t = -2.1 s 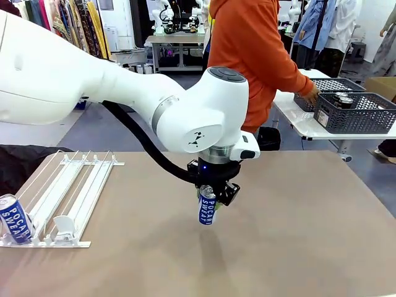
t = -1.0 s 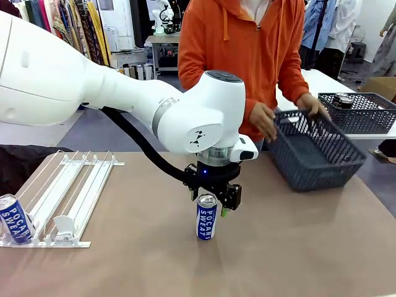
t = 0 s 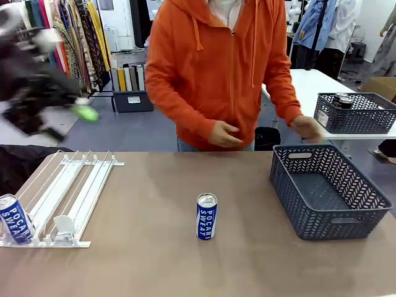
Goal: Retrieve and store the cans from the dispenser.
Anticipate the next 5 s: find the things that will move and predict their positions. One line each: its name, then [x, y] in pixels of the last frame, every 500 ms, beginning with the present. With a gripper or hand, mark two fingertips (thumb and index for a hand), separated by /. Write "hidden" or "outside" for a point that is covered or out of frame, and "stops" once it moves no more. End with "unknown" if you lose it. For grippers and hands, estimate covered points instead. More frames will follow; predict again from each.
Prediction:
blue Pocari Sweat can: [206, 217] [206, 217] [206, 217] [206, 217] [206, 217] [244, 186] [291, 148] [315, 163] [319, 169] stops
hand on the left: [239, 130]/[243, 142] outside outside outside [217, 176]/[194, 197] [252, 154]/[242, 169] [296, 127]/[302, 134] [318, 148]/[332, 156] [310, 141]/[321, 153] [232, 138]/[231, 148] [177, 152]/[171, 161]
hand on the right: [308, 137]/[319, 141] [252, 152]/[257, 159] [252, 152]/[257, 160] [254, 151]/[259, 159] [257, 151]/[261, 157] outside outside outside outside [261, 151]/[264, 158] [252, 153]/[256, 160]
robot's left gripper: [105, 122]/[78, 139] outside outside outside outside outside outside outside [21, 207]/outside [28, 223]/outside [28, 220]/outside

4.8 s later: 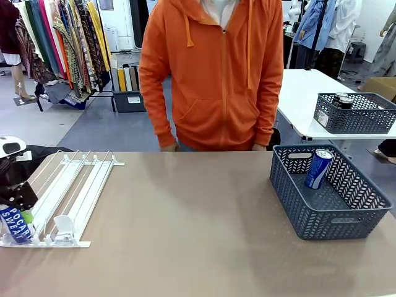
hand on the left: [177, 152]/[171, 161] outside outside outside outside outside outside [204, 155]/[199, 163] outside outside outside
robot's left gripper: [28, 223]/outside [24, 219]/[1, 222] [13, 222]/[8, 223] [11, 223]/[10, 223] [19, 222]/[1, 225] [27, 213]/outside [30, 209]/outside [25, 215]/[1, 219] [23, 216]/[1, 220] outside outside

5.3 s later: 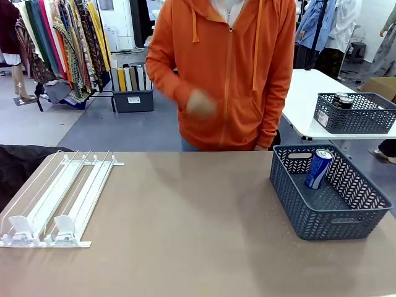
blue Pocari Sweat can: hidden [41, 183] [175, 191] [207, 217] [204, 213] [203, 215] [203, 215] [244, 193] [311, 155] [295, 166] [295, 166]
hand on the left: [213, 101]/[215, 110] outside outside outside [230, 1]/[235, 5] outside [199, 156]/[190, 166] [242, 150]/[240, 157] [303, 134]/[314, 133] [301, 155]/[309, 159] [236, 125]/[234, 131]
robot's left gripper: outside [22, 167]/outside [193, 186]/[173, 182] [216, 221]/[199, 212] [215, 215]/[198, 206] [221, 212]/[194, 198] [191, 164]/[158, 156] [30, 145]/[13, 166] outside outside outside

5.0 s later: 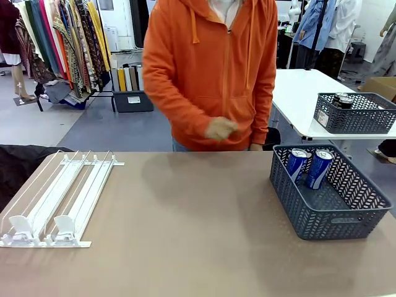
blue Pocari Sweat can: [319, 169] [319, 169] [319, 169] [319, 169] [318, 168] [322, 121] [351, 58] hidden hidden [309, 94] [309, 94]
blue Pocari Sweat can: [295, 166] [295, 166] [295, 166] [295, 166] [294, 165] [304, 121] [345, 62] hidden hidden [312, 98] [312, 98]
dark gray plastic basket: [327, 191] [327, 191] [327, 191] [327, 191] [327, 189] [336, 136] [358, 63] [325, 83] [329, 96] stops
hand on the left: [236, 125]/[234, 131] outside outside [239, 137]/[241, 145] [271, 146]/[272, 163] [293, 108]/[298, 123] [346, 62]/[349, 69] [315, 82]/[317, 89] [309, 100]/[308, 108] [267, 137]/[261, 145] [180, 150]/[175, 158]
hand on the right: [250, 152]/[255, 160] [246, 152]/[251, 159] [262, 147]/[270, 154] [307, 137]/[320, 142] [317, 144]/[334, 148] [316, 104]/[333, 104] [328, 48]/[337, 43] outside outside [274, 120]/[277, 124] [245, 145]/[251, 152]

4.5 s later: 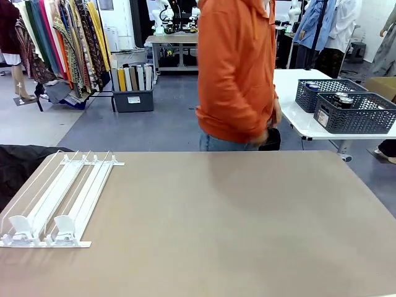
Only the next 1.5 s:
hand on the left: [267, 137]/[261, 145] [180, 150]/[175, 158] outside outside
hand on the right: [274, 120]/[277, 124] [245, 145]/[251, 152] [239, 149]/[246, 156] [239, 151]/[246, 157]

